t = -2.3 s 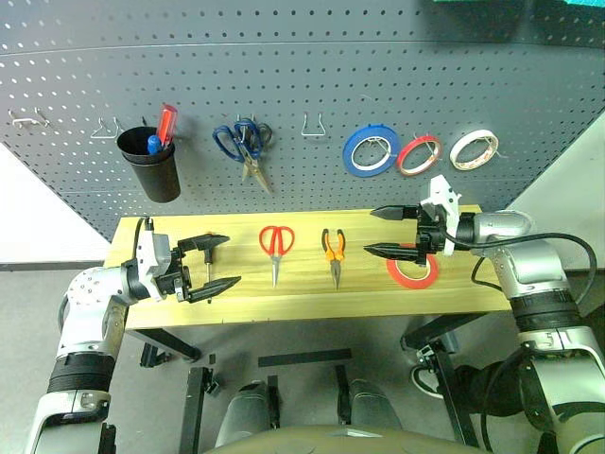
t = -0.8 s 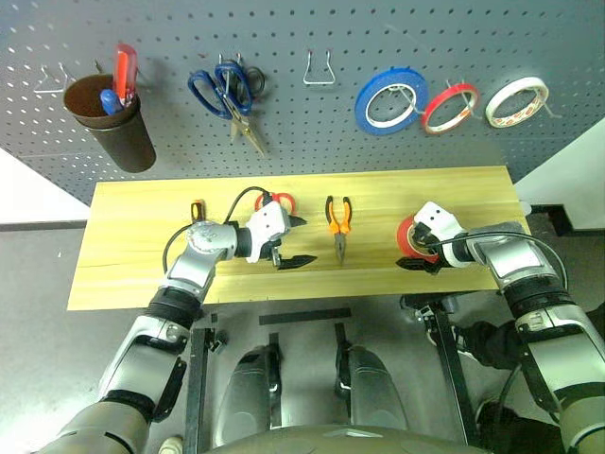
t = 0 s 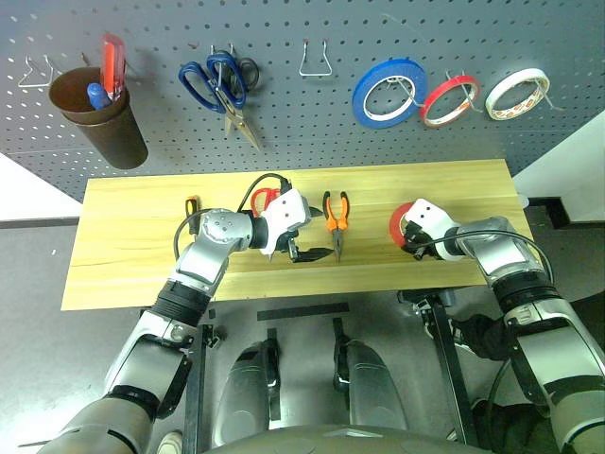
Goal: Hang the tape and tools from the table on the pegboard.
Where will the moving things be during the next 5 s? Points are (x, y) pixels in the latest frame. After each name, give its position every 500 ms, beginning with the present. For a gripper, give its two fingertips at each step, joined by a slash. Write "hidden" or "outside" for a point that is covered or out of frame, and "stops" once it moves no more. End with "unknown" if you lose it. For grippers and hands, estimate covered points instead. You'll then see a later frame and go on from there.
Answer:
wide red tape roll: (416, 226) (416, 195) (417, 157) (434, 131) (423, 136) (414, 138) (416, 142) (420, 132) (433, 112) (443, 105) (444, 105)
orange-handled pliers: (337, 223) (335, 229) (334, 236) (327, 242) (324, 243) (325, 244) (325, 245) (326, 239) (328, 227) (329, 222) (329, 219)
red-handled scissors: (270, 219) (271, 224) (271, 231) (267, 239) (264, 241) (265, 242) (266, 243) (264, 236) (263, 225) stops
black and orange screwdriver: (194, 235) (196, 241) (200, 248) (196, 257) (194, 260) (195, 260) (196, 261) (194, 255) (190, 245) stops
left gripper: (323, 213)/(334, 251) (311, 194)/(322, 236) (298, 169)/(310, 217) (297, 149)/(312, 197) (298, 141)/(316, 188) (292, 149)/(311, 193) (268, 174)/(287, 212) (255, 198)/(272, 232) (255, 209)/(272, 241) (249, 216)/(266, 246) (244, 221)/(261, 251)
right gripper: (407, 237)/(402, 248) (406, 211)/(397, 223) (405, 178)/(393, 192) (418, 154)/(407, 164) (408, 157)/(398, 164) (409, 178)/(389, 199) (382, 184)/(357, 217) (345, 192)/(328, 216) (333, 208)/(320, 220) (330, 215)/(318, 223) (330, 217)/(320, 223)

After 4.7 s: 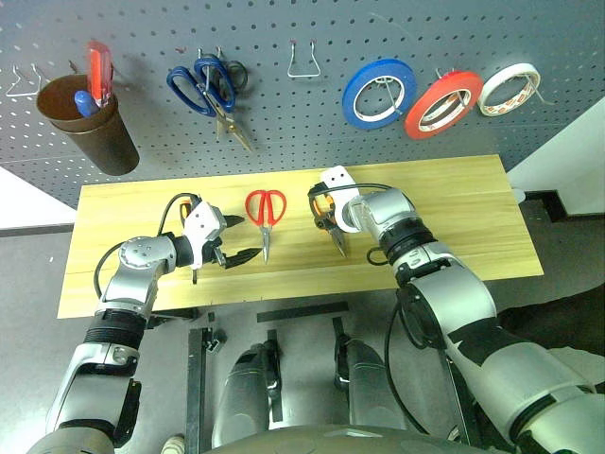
wide red tape roll: (444, 105) (448, 108) (452, 115) (446, 124) (441, 133) (435, 138) (435, 139) (430, 141) (432, 141) (437, 134) (443, 128)
orange-handled pliers: (328, 221) (331, 208) (330, 170) (321, 114) (313, 58) (313, 67) (319, 90) (314, 94) (313, 89) (316, 79) (318, 70)
red-handled scissors: (266, 220) (267, 220) (271, 223) (272, 230) (272, 237) (272, 240) (273, 240) (273, 240) (273, 238) (274, 234) (274, 230)
black and orange screwdriver: (190, 239) (192, 239) (196, 241) (199, 246) (201, 252) (201, 255) (201, 255) (202, 255) (202, 253) (202, 249) (202, 245)
left gripper: (245, 219)/(262, 249) (242, 208)/(261, 241) (234, 179)/(256, 216) (217, 154)/(244, 192) (200, 128)/(233, 168) (195, 118)/(229, 159) (200, 128)/(234, 166) (224, 178)/(256, 202) (244, 209)/(273, 224) (251, 225)/(279, 234) (258, 242)/(285, 244)
right gripper: (329, 217)/(318, 223) (332, 206)/(321, 215) (331, 167)/(320, 177) (319, 109)/(308, 117) (307, 51)/(296, 56) (310, 69)/(298, 74) (344, 51)/(306, 64) (371, 139)/(340, 166) (366, 183)/(350, 214) (370, 191)/(358, 223) (374, 198)/(365, 232)

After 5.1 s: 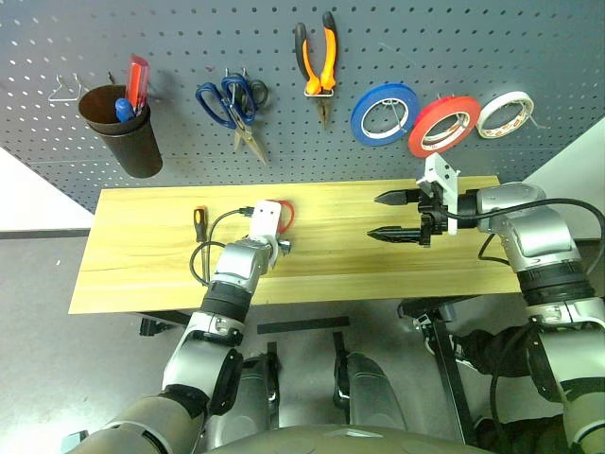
wide red tape roll: (444, 127) (444, 126) (446, 127) (442, 132) (431, 145) (425, 150) (425, 150) (426, 151) (432, 152) (451, 134) (461, 118)
orange-handled pliers: (319, 68) (318, 68) (321, 68) (317, 75) (316, 95) (314, 102) (313, 102) (315, 103) (320, 103) (327, 75) (328, 54)
red-handled scissors: (274, 229) (272, 222) (269, 213) (256, 181) (243, 142) (248, 146) (256, 150) (249, 148) (253, 146) (256, 124) (245, 107)
black and orange screwdriver: (202, 244) (202, 244) (204, 244) (204, 247) (205, 254) (206, 258) (206, 259) (207, 259) (210, 258) (208, 244) (204, 235)
left gripper: (259, 245)/(286, 246) (262, 241)/(275, 242) (258, 235)/(267, 236) (246, 209)/(254, 212) (234, 173)/(243, 179) (240, 171)/(247, 176) (243, 167)/(258, 172) (207, 177)/(250, 189) (166, 235)/(209, 235) (179, 229)/(214, 229) (191, 226)/(210, 226)
right gripper: (374, 200)/(367, 234) (374, 195)/(367, 229) (372, 187)/(364, 222) (369, 163)/(363, 200) (376, 134)/(369, 174) (382, 112)/(376, 152) (381, 111)/(374, 151) (371, 130)/(363, 171) (327, 176)/(323, 214) (323, 173)/(316, 208) (334, 180)/(326, 213)

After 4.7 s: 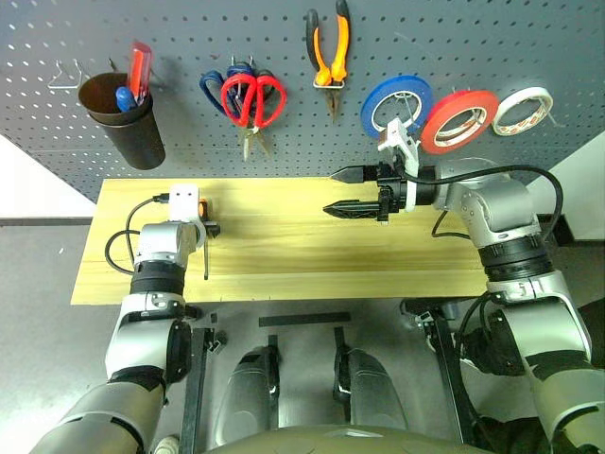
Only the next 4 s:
wide red tape roll: (459, 122) (461, 115) (457, 127) (453, 139) (448, 150) (445, 154) (441, 155) (437, 155) (431, 154)
orange-handled pliers: (329, 58) (327, 52) (330, 65) (334, 77) (335, 91) (334, 97) (331, 100) (326, 103) (321, 105)
red-handled scissors: (251, 111) (241, 105) (248, 114) (255, 123) (264, 134) (266, 137) (265, 139) (263, 141) (260, 144)
black and orange screwdriver: (205, 236) (203, 235) (185, 179) (166, 123) (143, 78) (124, 68) (130, 84) (154, 118) (151, 121)
left gripper: (183, 227)/(214, 227) (197, 225)/(208, 225) (178, 171)/(192, 173) (160, 117)/(177, 120) (136, 74)/(157, 75) (115, 59)/(134, 60) (100, 49)/(130, 53) (137, 100)/(175, 117) (208, 197)/(223, 228)
right gripper: (330, 176)/(322, 209) (337, 183)/(329, 216) (345, 155)/(338, 189) (354, 127)/(348, 163) (360, 94)/(355, 132) (359, 79)/(352, 118) (360, 71)/(352, 112) (361, 115)/(354, 153) (354, 197)/(351, 230)

